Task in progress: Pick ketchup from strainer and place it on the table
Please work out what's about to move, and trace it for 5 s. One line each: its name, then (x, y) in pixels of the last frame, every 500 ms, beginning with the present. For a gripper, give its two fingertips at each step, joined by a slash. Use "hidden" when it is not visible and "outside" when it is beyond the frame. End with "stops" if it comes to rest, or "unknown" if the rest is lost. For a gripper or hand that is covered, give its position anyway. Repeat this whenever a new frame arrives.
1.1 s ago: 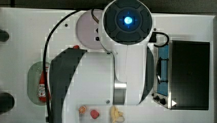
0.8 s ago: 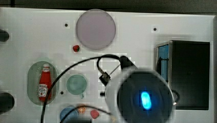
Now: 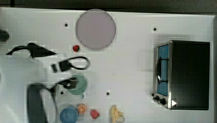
red ketchup bottle: hidden (45, 84) (45, 84) (45, 84) (45, 84) (45, 84) (41, 83) (43, 69) (94, 56) (131, 64) hidden
gripper: (70, 80)/(50, 70) (43, 86)/(25, 84) (38, 84)/(21, 84) (48, 86)/(32, 85) (52, 88)/(38, 86) (49, 87)/(39, 86) (45, 89)/(33, 86) (47, 75)/(34, 72) (100, 63)/(88, 58) (137, 74)/(127, 67) (124, 74)/(114, 69)

